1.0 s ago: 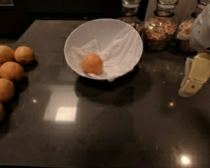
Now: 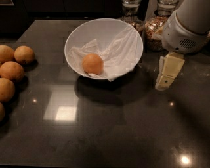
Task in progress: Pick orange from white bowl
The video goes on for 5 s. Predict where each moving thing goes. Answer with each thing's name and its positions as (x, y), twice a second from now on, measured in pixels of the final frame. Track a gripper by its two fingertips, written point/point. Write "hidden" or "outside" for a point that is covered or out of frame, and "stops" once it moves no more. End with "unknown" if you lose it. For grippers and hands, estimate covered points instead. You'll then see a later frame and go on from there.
robot gripper: (159, 88)/(153, 37) (144, 81)/(137, 37) (137, 80)/(131, 37) (128, 77)/(124, 36) (109, 69)/(106, 31) (107, 68)/(105, 32) (103, 67)/(101, 36) (98, 64)/(96, 41) (96, 68)/(95, 39) (95, 69)/(94, 42) (93, 70)/(93, 44)

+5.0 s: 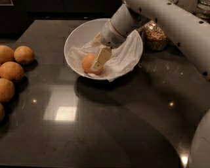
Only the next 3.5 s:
orange: (93, 64) (93, 64) (93, 64) (92, 62) (92, 61) (93, 61) (98, 57) (102, 53)
robot gripper: (93, 70)/(93, 44) (93, 70)/(92, 46) (92, 71)/(92, 48) (91, 68)/(92, 51) (91, 68)/(92, 51) (92, 68)/(93, 50) (97, 65)/(97, 45) (102, 62)/(100, 42)

